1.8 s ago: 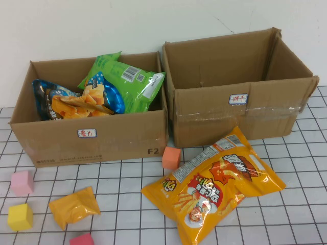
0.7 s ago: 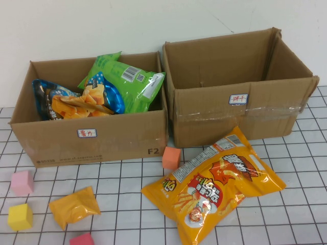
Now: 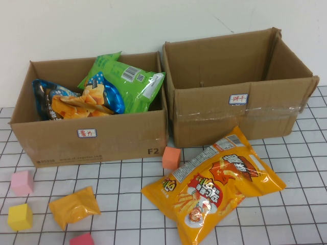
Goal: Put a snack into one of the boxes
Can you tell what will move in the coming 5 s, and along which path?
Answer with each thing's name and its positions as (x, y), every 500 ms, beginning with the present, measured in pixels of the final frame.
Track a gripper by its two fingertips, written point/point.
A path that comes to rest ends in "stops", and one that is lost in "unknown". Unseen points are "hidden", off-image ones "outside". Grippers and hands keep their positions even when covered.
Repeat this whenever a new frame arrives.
small orange snack packet: (75, 208) (75, 208) (75, 208) (75, 208) (75, 208) (75, 208) (75, 208) (73, 209) (92, 189) (155, 107) (199, 34)
robot's left gripper: outside outside outside outside outside (24, 208)/(24, 208) (47, 196)/(78, 200) (60, 198)/(91, 206) (80, 193)/(94, 196) (176, 77)/(188, 78) (190, 35)/(215, 41)

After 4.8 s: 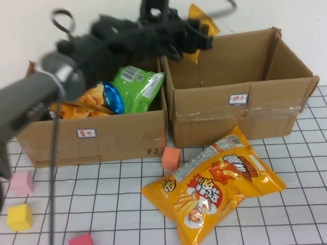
large orange chip bag: (213, 184) (213, 184) (213, 184) (212, 184) (208, 183) (194, 161) (171, 108) (104, 59) (83, 60) (78, 62) (78, 62)
robot's left gripper: (197, 26)/(212, 28) (206, 20)/(224, 26) (184, 69)/(184, 69) (136, 121)/(136, 121) (130, 133)/(130, 133) (120, 126)/(120, 126) outside outside outside outside outside
robot's right gripper: outside outside (277, 186)/(298, 178) (243, 175)/(258, 175) (243, 179)/(246, 179) (247, 174)/(247, 174) (235, 102)/(235, 102) (144, 36)/(144, 36) (112, 43)/(119, 43) (111, 61)/(132, 53) (132, 30)/(133, 29)

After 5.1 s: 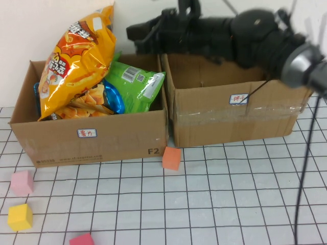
large orange chip bag: (78, 62) (67, 62) stops
robot's left gripper: outside outside outside outside (18, 186)/(18, 186) (18, 202)/(18, 202) (16, 206)/(16, 206) outside outside outside outside
robot's right gripper: (128, 34)/(128, 34) (95, 63)/(95, 63) (128, 96)/(128, 96) (210, 43)/(210, 43) (272, 124)/(273, 124) outside outside outside stops

